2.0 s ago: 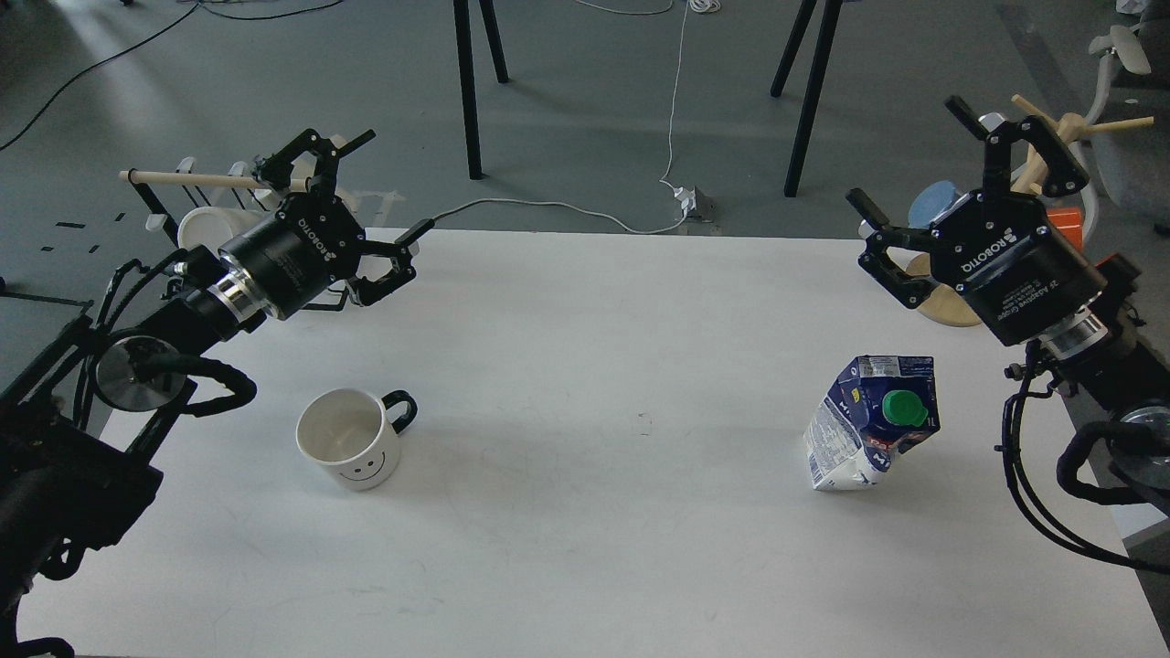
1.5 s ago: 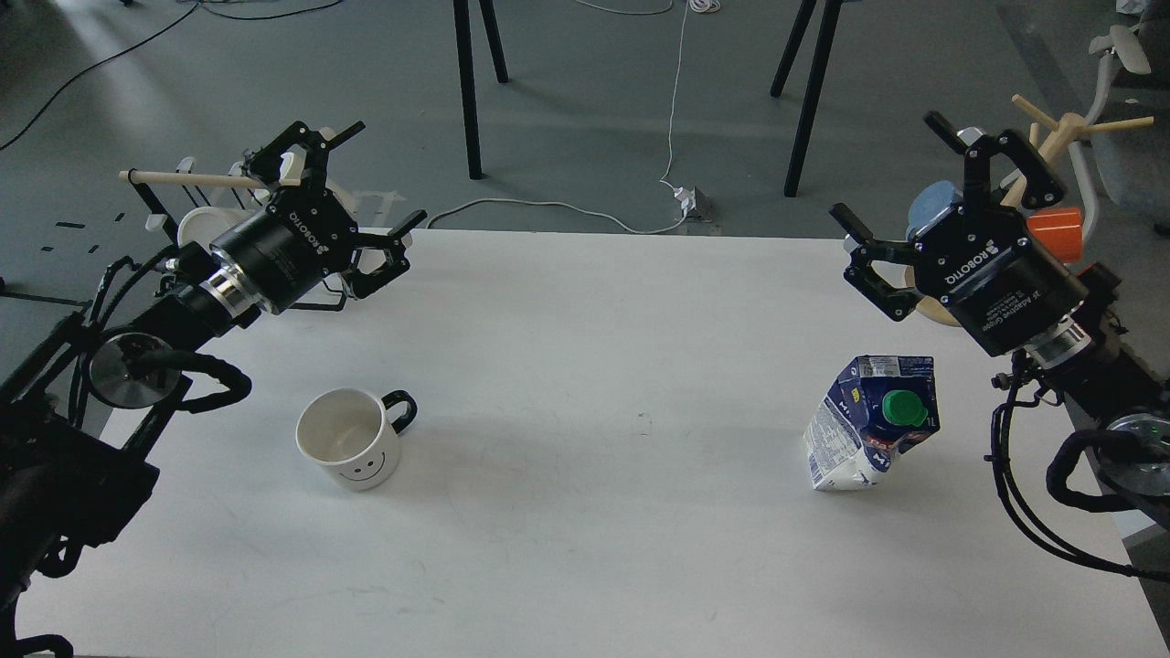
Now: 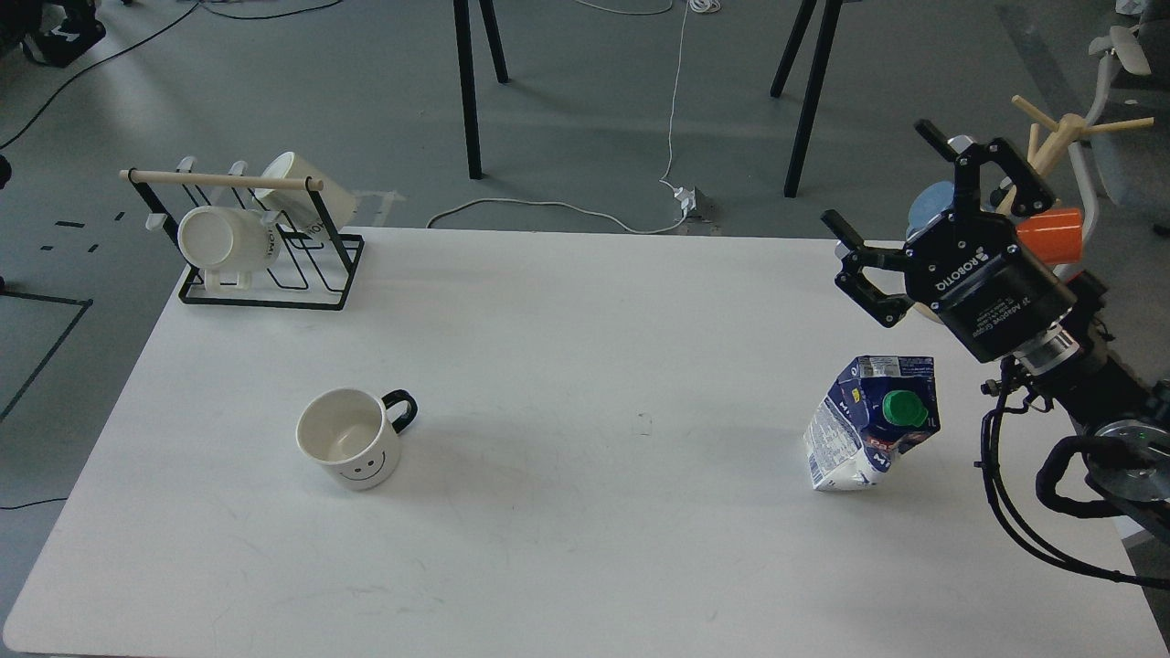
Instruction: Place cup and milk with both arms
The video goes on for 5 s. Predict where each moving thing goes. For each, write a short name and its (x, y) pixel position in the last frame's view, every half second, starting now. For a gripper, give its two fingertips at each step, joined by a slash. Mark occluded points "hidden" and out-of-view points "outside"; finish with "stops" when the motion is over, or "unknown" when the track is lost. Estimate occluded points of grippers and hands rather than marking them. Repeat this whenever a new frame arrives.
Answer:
white mug with black handle: (353, 439) (353, 439) (353, 439) (353, 439) (353, 439) (353, 439) (353, 439) (355, 442) (377, 443) (458, 378) (558, 443)
robot's left gripper: outside outside (197, 64)/(144, 85) (264, 238)/(201, 233) (275, 339)/(214, 326) (309, 406)/(253, 392) (330, 429)/(280, 416) (324, 437)/(316, 435) (326, 435)/(326, 435) (404, 349)/(404, 349) (527, 415)/(527, 414)
robot's right gripper: (909, 128)/(825, 210) (905, 139)/(822, 221) (900, 148)/(819, 228) (899, 170)/(820, 248) (897, 172)/(819, 250) (896, 179)/(818, 257) (889, 183)/(811, 260) (889, 193)/(812, 269) (889, 197)/(813, 272) (898, 177)/(818, 253) (932, 90)/(835, 171)

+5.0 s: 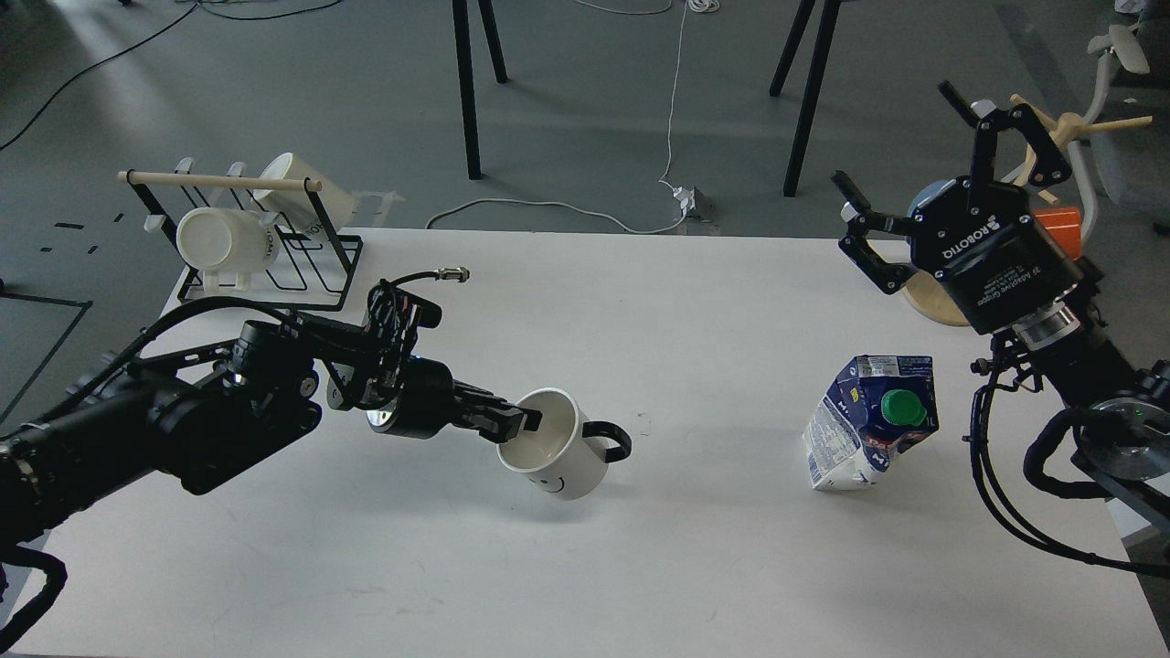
white mug with black handle: (559, 444) (565, 461) (558, 473) stops
robot's left gripper: (528, 416)/(527, 415) (543, 437)/(528, 428) (547, 429)/(508, 408) (418, 238)/(390, 271) (354, 176)/(343, 228) (344, 186)/(340, 242) (366, 210)/(362, 266) (366, 217)/(362, 272) (375, 228)/(370, 283) (373, 232)/(368, 287) (376, 242)/(372, 297)
robot's right gripper: (932, 90)/(835, 170) (926, 104)/(832, 184) (954, 103)/(859, 179) (1155, 89)/(1030, 145) outside/(1128, 351) outside/(1093, 539) (1078, 559)/(990, 583) (994, 533)/(911, 551) (951, 492)/(870, 512) (935, 474)/(855, 492) (911, 449)/(832, 464)

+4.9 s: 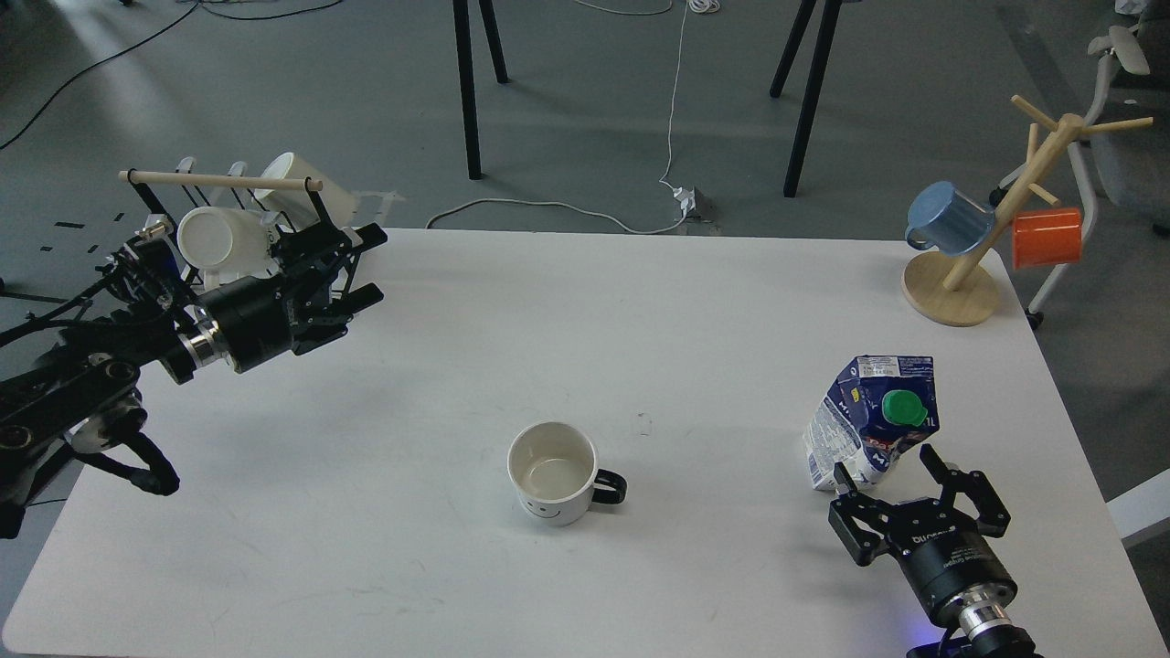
blue and white milk carton with green cap: (870, 422) (870, 422) (863, 419) (856, 416) (838, 411) (756, 441) (723, 458) (725, 466) (726, 475) stops
robot's left gripper: (376, 242)/(371, 296) (375, 244)/(370, 299) (375, 256)/(370, 310) (372, 259)/(366, 313) (370, 267)/(365, 321) stops
robot's right gripper: (920, 449)/(840, 466) (890, 435)/(812, 446) (876, 429)/(830, 434) (870, 424)/(838, 428) (854, 417)/(825, 423) (759, 438)/(730, 449) (733, 459)/(703, 471) (742, 467)/(705, 481) (755, 467)/(696, 491) (769, 467)/(691, 498) (804, 496)/(726, 529)

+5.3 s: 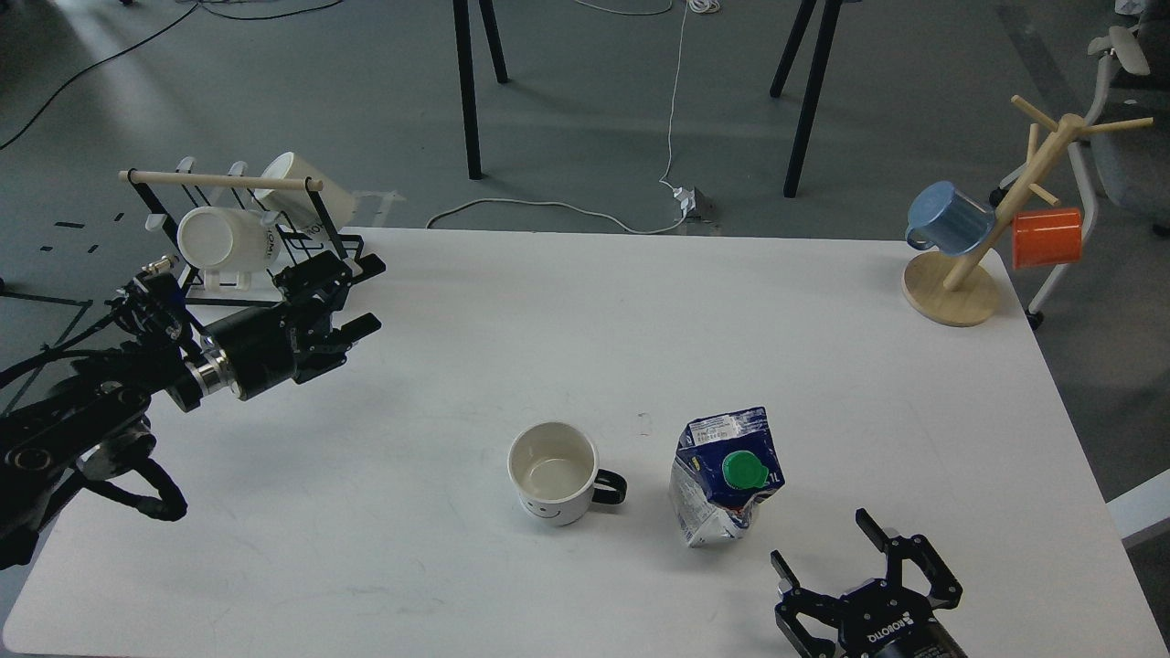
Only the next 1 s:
robot's right gripper: (845, 512)/(767, 549) (1026, 501)/(942, 546) (1157, 235)/(1041, 284)

